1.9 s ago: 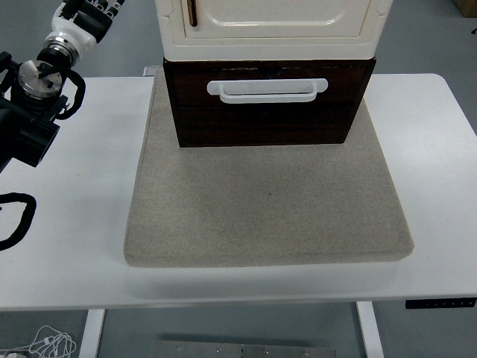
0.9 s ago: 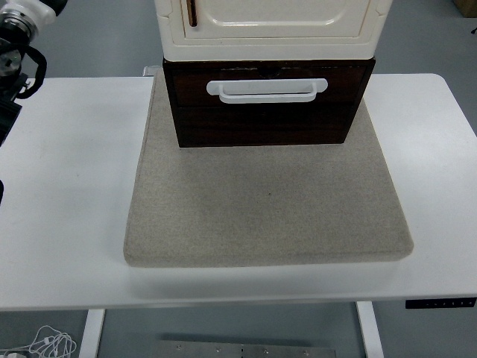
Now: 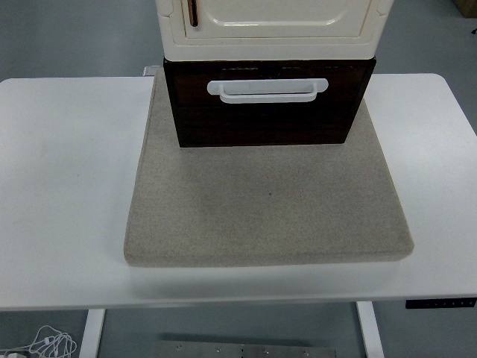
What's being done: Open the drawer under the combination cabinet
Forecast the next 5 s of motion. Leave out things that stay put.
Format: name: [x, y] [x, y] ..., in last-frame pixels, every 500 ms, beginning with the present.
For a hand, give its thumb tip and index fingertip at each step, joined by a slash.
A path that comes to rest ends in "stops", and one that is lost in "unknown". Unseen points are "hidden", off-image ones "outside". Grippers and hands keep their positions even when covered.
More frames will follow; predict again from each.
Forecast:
black and white robot hand: outside outside outside [300, 87]/[345, 16] [257, 118]/[305, 58] [249, 140]/[290, 92] [262, 132]/[300, 84] [263, 126]/[297, 78] [262, 130]/[291, 81] [262, 136]/[290, 88] [261, 137]/[289, 90]

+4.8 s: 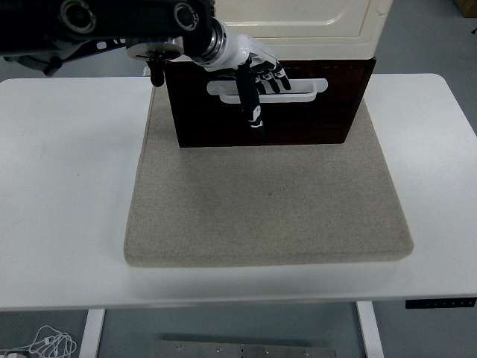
dark wooden drawer with white handle: [268, 88] [268, 88] [268, 89] [269, 89] [270, 92] [271, 95] [271, 99] [272, 102] [273, 105] [274, 109] [274, 109]
black and white robot hand: [260, 136]/[288, 89] [261, 138]/[289, 91] [261, 141]/[289, 94] [261, 143]/[289, 97] [260, 147]/[291, 103] [259, 152]/[294, 109] [261, 157]/[299, 117] [259, 163]/[301, 124] [261, 169]/[306, 132] [270, 168]/[321, 129] [339, 109]/[404, 54]

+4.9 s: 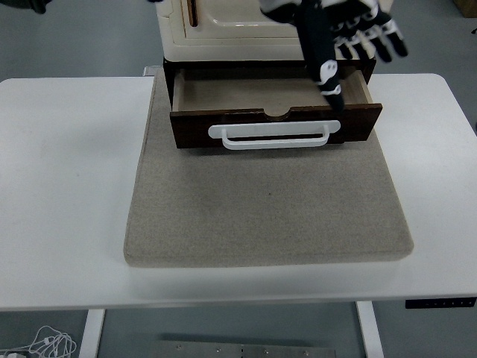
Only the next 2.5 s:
robot's left hand: [361, 81] outside outside outside outside outside

